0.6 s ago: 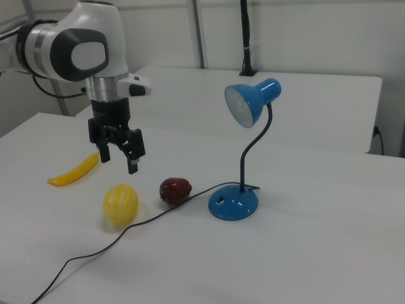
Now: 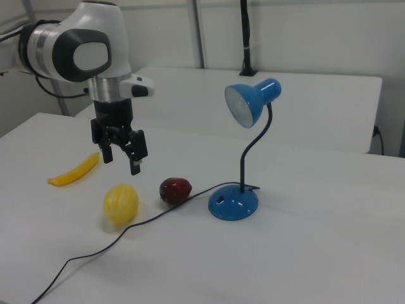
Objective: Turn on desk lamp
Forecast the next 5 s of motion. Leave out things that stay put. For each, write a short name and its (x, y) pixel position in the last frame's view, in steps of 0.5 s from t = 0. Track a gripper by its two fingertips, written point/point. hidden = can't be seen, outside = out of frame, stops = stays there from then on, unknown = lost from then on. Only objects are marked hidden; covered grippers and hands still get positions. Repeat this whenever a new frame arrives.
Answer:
robot gripper: (108, 161)/(135, 174) (149, 167)/(163, 174) (188, 173)/(191, 175) (202, 181)/(205, 183) (216, 189)/(218, 191) (222, 195)/(224, 196) (218, 198)/(221, 199) (220, 196)/(222, 198) (221, 195)/(223, 197) (217, 191)/(219, 193) (204, 184)/(206, 186)

